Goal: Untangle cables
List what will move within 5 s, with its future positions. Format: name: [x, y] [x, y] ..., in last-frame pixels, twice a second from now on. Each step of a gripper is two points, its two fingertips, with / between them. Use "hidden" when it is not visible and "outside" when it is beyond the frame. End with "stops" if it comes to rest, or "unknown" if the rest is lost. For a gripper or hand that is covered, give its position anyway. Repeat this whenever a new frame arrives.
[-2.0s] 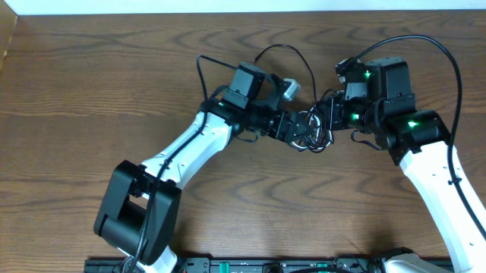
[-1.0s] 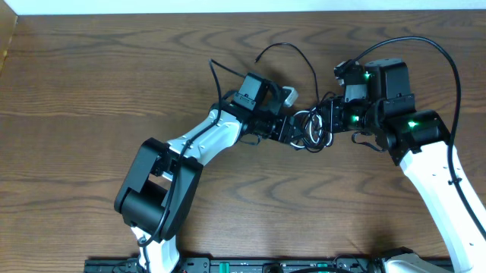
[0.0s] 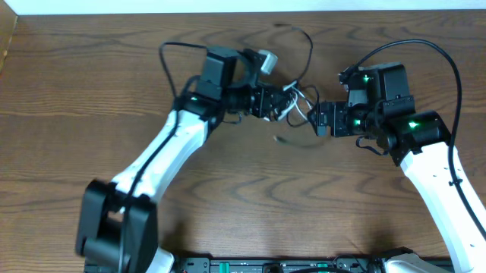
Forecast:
white cable: [289, 103] [289, 104] [289, 105] [272, 100] [250, 93] [229, 88] [210, 91] [202, 89] [216, 82] [238, 77] [256, 76]
black cable: [291, 85] [290, 86] [289, 86] [287, 91] [284, 96] [281, 101] [276, 104] stops
black cable: [307, 114] [308, 116] [309, 118] [320, 121] [334, 124] [345, 127] [344, 123] [340, 121] [324, 124] [317, 125] [317, 125]
robot's left gripper: [288, 96]/[289, 96] [288, 90]/[289, 91] [290, 92]/[291, 93] [230, 65]/[231, 65] [187, 56]/[187, 56] [145, 52]/[146, 51] [94, 59]/[95, 59] [115, 57]/[115, 56] [183, 53]/[184, 53] [223, 37]/[224, 37] [240, 42]/[240, 43]
robot's right gripper: [309, 115]/[344, 113] [305, 110]/[327, 109] [315, 107]/[315, 107] [369, 116]/[369, 116] [405, 121]/[405, 121] [414, 123]/[414, 123] [419, 126]/[419, 126] [411, 101]/[411, 101] [367, 90]/[399, 97] [298, 116]/[324, 98] [280, 107]/[304, 87]

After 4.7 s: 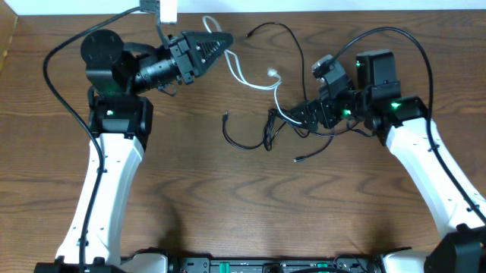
white cable: [252, 74] [259, 76] [266, 78] [270, 83] [295, 73] [345, 50] [381, 44] [415, 70] [477, 101] hidden hidden
robot's left gripper: [231, 38]/[231, 38] [244, 44]/[245, 45] [256, 50]/[256, 50] [251, 67]/[255, 68] [239, 74]/[248, 77] [237, 83]/[247, 85] [237, 85]/[247, 88] [237, 87]/[247, 89] [238, 87]/[248, 90] [242, 89]/[251, 92] [243, 93]/[251, 96]
robot's right gripper: [292, 111]/[319, 93] [272, 106]/[295, 83] [260, 101]/[280, 80] [271, 90]/[271, 90] [307, 77]/[307, 77] [347, 22]/[347, 22] [396, 28]/[396, 28] [479, 46]/[479, 46] outside outside outside

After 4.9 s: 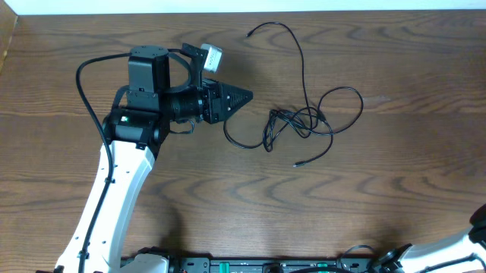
black cable: [274, 102] [274, 102] [274, 102] [274, 102] [274, 102] [274, 102] [274, 102] [274, 102] [274, 102] [275, 89] [277, 80]
black cable: [320, 123] [320, 123] [320, 123] [320, 123] [320, 123] [320, 123] [320, 123] [320, 123] [320, 123] [314, 120] [312, 116]
robot's left gripper: [243, 92]/[251, 95] [243, 95]/[251, 98] [243, 96]/[251, 99] [243, 96]/[251, 100] [229, 90]/[240, 92] [199, 85]/[223, 86] [196, 96]/[221, 96] [206, 100]/[229, 105] [212, 104]/[233, 110] [223, 112]/[245, 120] [238, 102]/[257, 112]
robot's right gripper: outside outside outside outside outside [375, 113]/[412, 127] [298, 130]/[327, 122] [291, 135]/[314, 125] [289, 129]/[303, 123] [291, 119]/[291, 119] [291, 102]/[291, 102]

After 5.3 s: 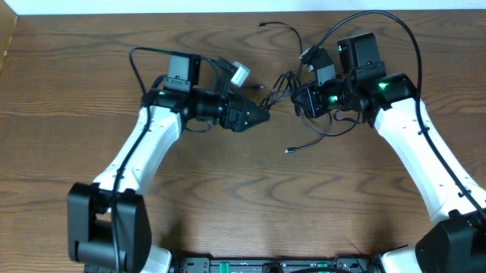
black cable: [278, 80] [279, 82] [279, 90] [279, 96] [279, 96] [279, 97] [279, 99] [276, 102] [276, 102] [274, 102] [272, 102]
robot's left gripper: [257, 107]/[269, 117] [269, 115]/[278, 126] [273, 120]/[284, 132] [264, 121]/[276, 132] [263, 119]/[276, 130] [265, 117]/[278, 128] [280, 126]/[292, 137] [277, 123]/[289, 134] [278, 121]/[288, 129] [280, 125]/[286, 129] [277, 128]/[278, 129]
robot's right gripper: [293, 98]/[293, 98] [294, 96]/[294, 96] [293, 93]/[293, 93] [301, 89]/[301, 89] [300, 89]/[300, 89] [300, 89]/[300, 89] [300, 89]/[300, 89] [300, 90]/[300, 90] [300, 91]/[300, 91] [301, 94]/[301, 94] [303, 94]/[303, 94]

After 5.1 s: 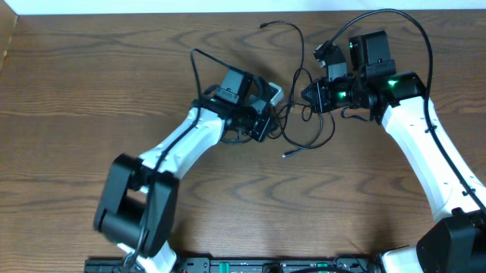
black cable: [271, 102] [270, 96] [231, 88] [205, 89] [187, 96] [200, 121] [208, 129] [205, 135] [204, 136] stops
black cable: [306, 118] [309, 119] [323, 102] [333, 105] [346, 112] [362, 128] [344, 112] [315, 103] [300, 103] [286, 106] [276, 109]
robot's left gripper: [276, 125]/[277, 126] [274, 113]/[275, 113] [188, 74]/[189, 74] [142, 72]/[143, 72] [92, 78]/[95, 78] [73, 80]/[77, 78] [97, 83]/[103, 80] [152, 85]/[161, 83] [164, 103]/[179, 102] [129, 115]/[149, 110] [110, 127]/[134, 115]
robot's right gripper: [304, 94]/[304, 94] [324, 99]/[324, 99] [380, 103]/[380, 103] [424, 116]/[424, 116] [452, 128]/[452, 128] outside [433, 117]/[433, 117] [374, 105]/[374, 105] [335, 109]/[335, 109] [278, 118]/[278, 118] [232, 144]/[232, 144]

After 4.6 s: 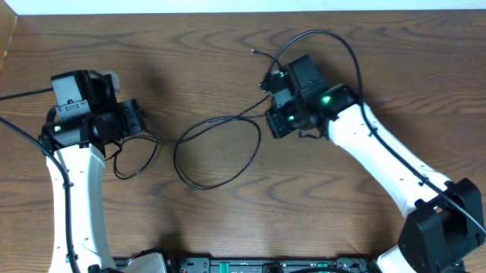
black cable: [204, 138] [203, 139] [202, 140] [202, 140] [202, 140] [202, 140] [201, 139] [196, 135] stops
black cable: [283, 106] [274, 110] [267, 114] [267, 120] [267, 122] [265, 122] [261, 122] [256, 121] [253, 123] stops
robot's left gripper: [124, 119]/[144, 113] [106, 130]/[131, 116] [97, 135]/[120, 119] [101, 136]/[124, 119] [101, 137]/[125, 120] stops
robot's right gripper: [269, 121]/[269, 121] [226, 148]/[226, 148] [202, 164]/[205, 160] [190, 181]/[201, 163] [193, 190]/[205, 170] [197, 179]/[213, 149] [203, 167]/[219, 135] [176, 165]/[191, 133] [178, 187]/[190, 156] [183, 192]/[194, 162] [184, 194]/[195, 164]

